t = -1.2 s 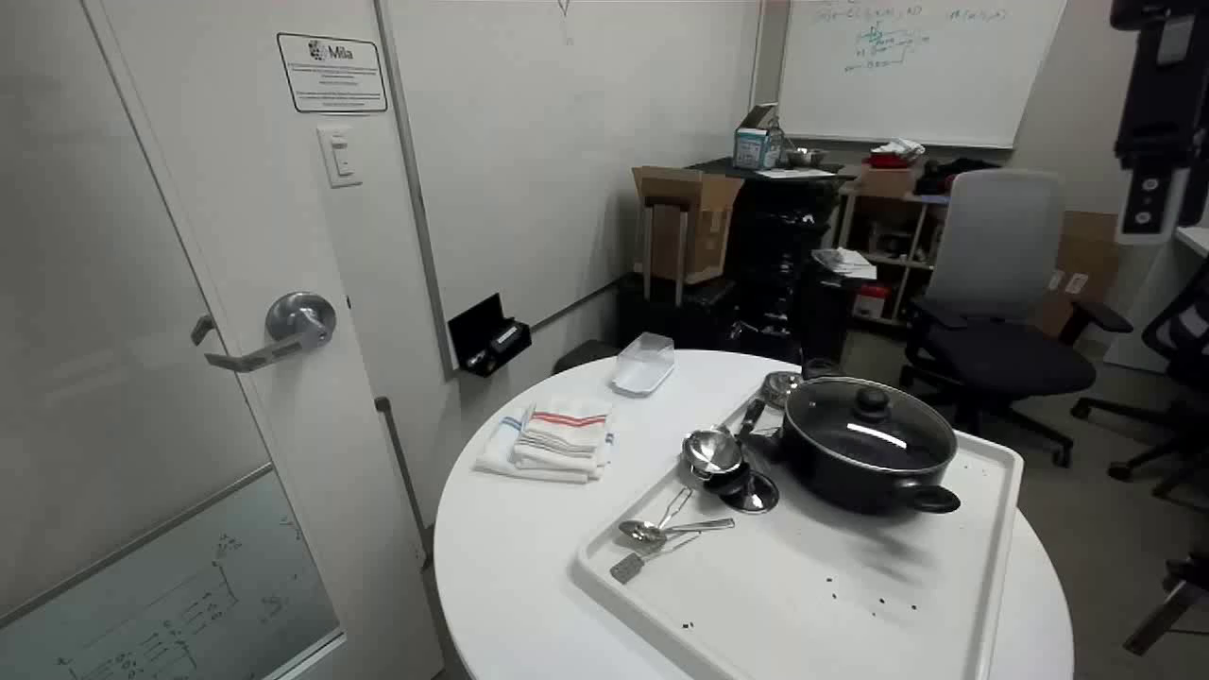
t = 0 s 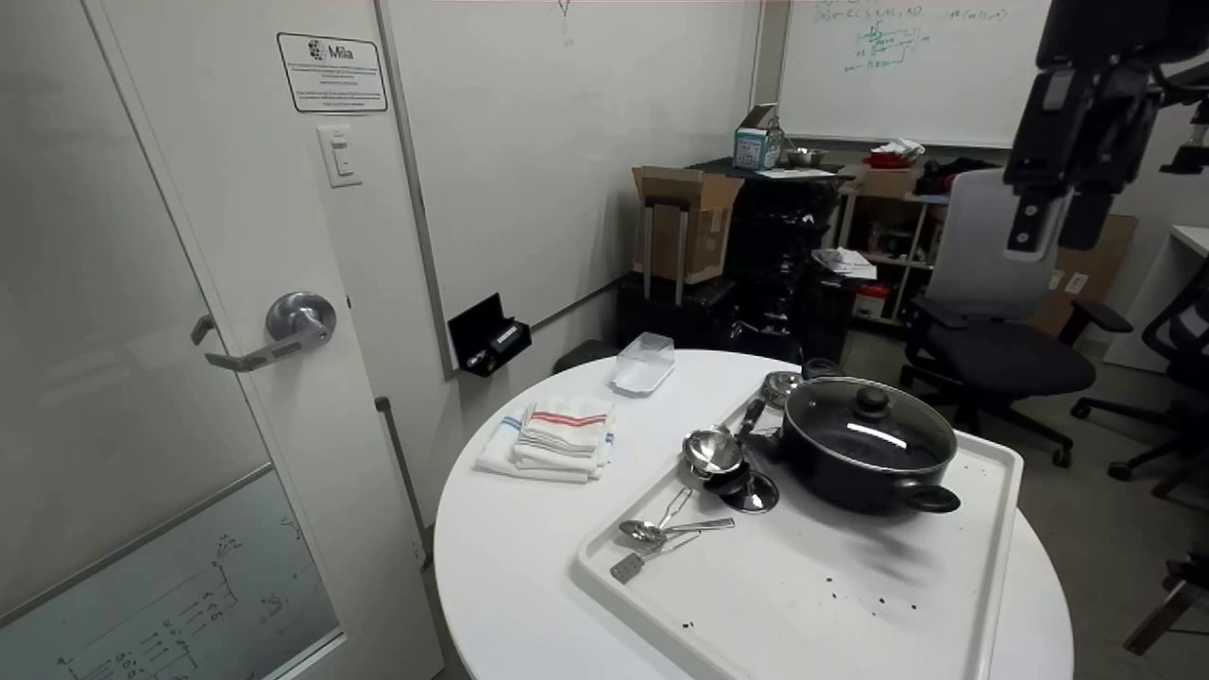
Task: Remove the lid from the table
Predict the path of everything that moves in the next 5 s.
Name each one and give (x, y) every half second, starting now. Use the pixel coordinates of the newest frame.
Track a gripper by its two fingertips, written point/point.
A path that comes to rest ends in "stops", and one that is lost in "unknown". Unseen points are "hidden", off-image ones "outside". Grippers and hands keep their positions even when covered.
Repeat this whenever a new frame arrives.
gripper: (1073, 250)/(1026, 261) (998, 286)/(936, 296) (958, 310)/(891, 316) (928, 330)/(864, 330) (919, 352)/(859, 350) (914, 379)/(855, 379) (907, 393)/(849, 392) (907, 399)/(850, 397) (891, 403)/(857, 402) (888, 402)/(858, 401) (892, 387)/(862, 386)

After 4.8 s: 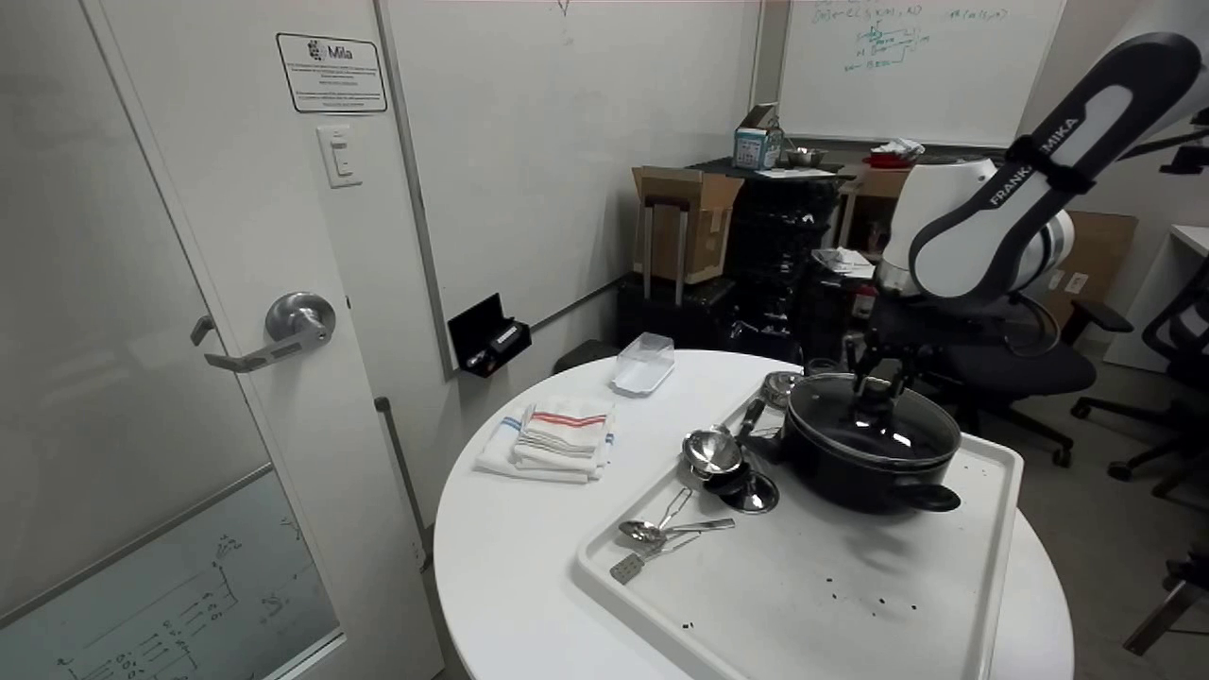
glass lid with black knob: (873, 417) (874, 420) (873, 429) (860, 470) (850, 523) (845, 568) (840, 586) (833, 598) stops
gripper: (890, 396)/(860, 395) (893, 380)/(863, 380) (887, 399)/(857, 405) (873, 436)/(843, 448) (860, 483)/(830, 501) (855, 528)/(826, 550) (850, 547)/(821, 568) (844, 564)/(815, 583) (837, 563)/(808, 579) (843, 559)/(818, 576) (860, 557)/(823, 586)

